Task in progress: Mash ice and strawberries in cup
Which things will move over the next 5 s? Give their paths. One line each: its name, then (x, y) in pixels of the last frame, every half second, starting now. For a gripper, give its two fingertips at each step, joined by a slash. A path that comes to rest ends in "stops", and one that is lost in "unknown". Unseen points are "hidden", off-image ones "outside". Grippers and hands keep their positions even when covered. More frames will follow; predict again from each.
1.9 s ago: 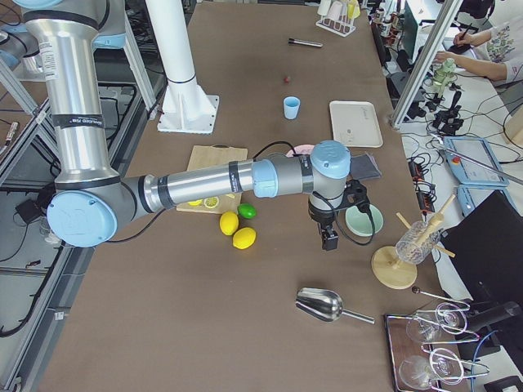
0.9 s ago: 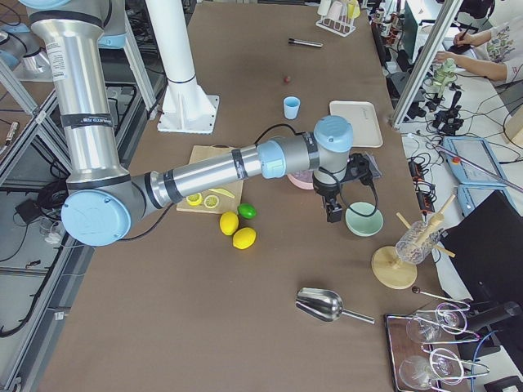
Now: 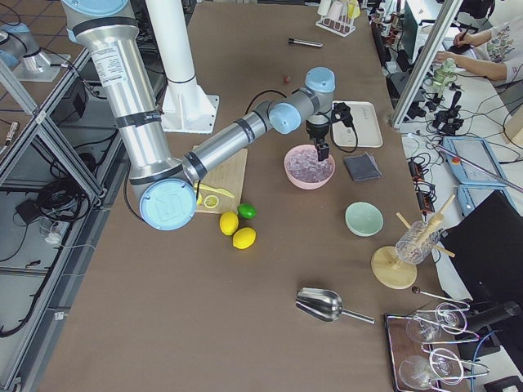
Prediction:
clear ice cube: (309, 171) (309, 171) (309, 171) (309, 171) (309, 171) (309, 171) (309, 171) (309, 171) (309, 171) (309, 167) (309, 153)
robot's right gripper: (313, 141)/(321, 160) (304, 141)/(312, 158) (302, 154)/(310, 169) (301, 158)/(309, 173) (300, 157)/(307, 172) (300, 157)/(306, 171) (300, 159)/(306, 172) (302, 160)/(307, 171) (303, 163)/(307, 172) (304, 162)/(306, 168) (306, 152)/(308, 158)

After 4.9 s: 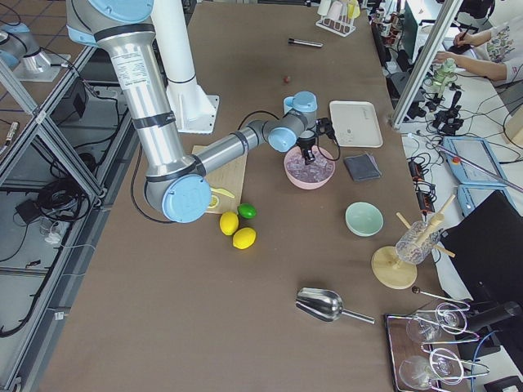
clear ice cube: (310, 163) (306, 126) (301, 98) (296, 88) hidden hidden hidden hidden hidden hidden hidden
robot's right gripper: (305, 158)/(307, 164) (306, 122)/(309, 127) (299, 90)/(300, 95) (294, 86)/(295, 91) (293, 94)/(294, 98) (291, 97)/(292, 102) (299, 90)/(303, 101) (293, 123)/(301, 136) (295, 148)/(305, 162) (300, 160)/(310, 173) (301, 160)/(309, 172)

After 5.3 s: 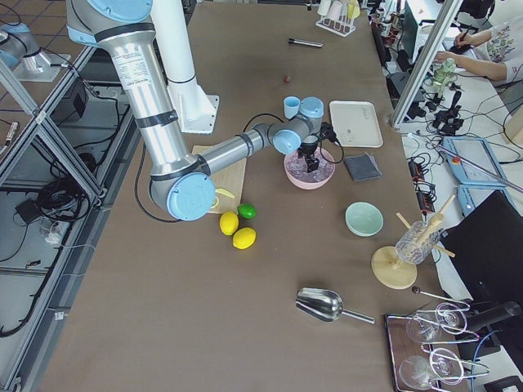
clear ice cube: (303, 171) (303, 171) (303, 171) (303, 171) (303, 171) (302, 168) (304, 148) (308, 116) (307, 98) (300, 98) hidden
robot's right gripper: (300, 159)/(309, 172) (297, 161)/(306, 174) (295, 162)/(302, 173) (295, 163)/(301, 172) (295, 164)/(299, 171) (296, 164)/(299, 168) (299, 134)/(301, 138) (306, 106)/(308, 110) (306, 93)/(307, 96) (295, 95)/(297, 99) (292, 94)/(293, 97)

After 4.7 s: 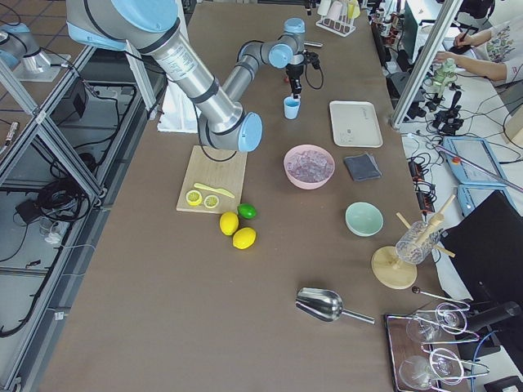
robot's left gripper: (311, 10)/(306, 17) (311, 10)/(307, 17) (311, 10)/(307, 17) (317, 15)/(313, 21) (310, 42)/(305, 49) (289, 71)/(285, 80) (290, 72)/(285, 82) (293, 70)/(289, 80) (289, 74)/(285, 84) (286, 78)/(283, 84) (286, 76)/(285, 80)
robot's right gripper: (293, 95)/(294, 98) (292, 95)/(293, 98) (293, 91)/(297, 100) (313, 79)/(317, 91) (338, 111)/(348, 126) (331, 185)/(347, 203) (309, 224)/(327, 244) (303, 224)/(321, 245) stops

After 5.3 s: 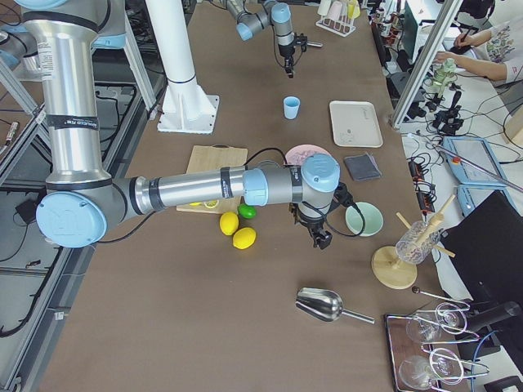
red strawberry: (291, 75) (293, 83) (295, 90) (295, 97) (292, 101) hidden hidden hidden hidden hidden hidden
robot's left gripper: (290, 75)/(290, 79) (300, 84)/(300, 88) (301, 92)/(301, 96) (291, 97)/(291, 100) (287, 99)/(287, 103) (292, 86)/(292, 95) (310, 51)/(309, 60) (316, 27)/(313, 35) (315, 34)/(312, 42) (310, 39)/(307, 47) (307, 44)/(305, 49)
robot's right gripper: (298, 224)/(315, 245) (295, 226)/(312, 247) (296, 225)/(313, 246) (297, 222)/(315, 243) (297, 222)/(314, 243) (296, 222)/(313, 242) (296, 221)/(313, 242) (298, 215)/(316, 235) (298, 210)/(316, 230) stops

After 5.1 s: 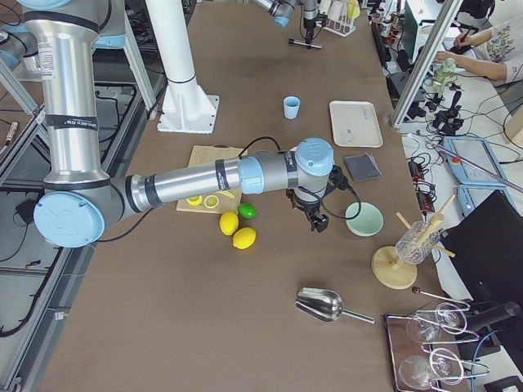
steel muddler with black tip: (306, 43) (314, 38) (323, 32) (320, 42) (309, 63) (308, 68) (306, 68) (303, 69) (301, 77) stops
robot's left gripper: (307, 46)/(305, 50) (310, 45)/(309, 47) (324, 33)/(324, 35) (330, 45)/(331, 47) (313, 67)/(313, 69) (312, 64)/(313, 66) (309, 63)/(310, 65) (306, 62)/(307, 64) (305, 70)/(306, 73) (300, 79)/(301, 81) (301, 79)/(302, 81)
robot's right gripper: (296, 208)/(314, 228) (296, 208)/(313, 228) (296, 207)/(313, 227) (296, 203)/(314, 222) (296, 198)/(314, 218) stops

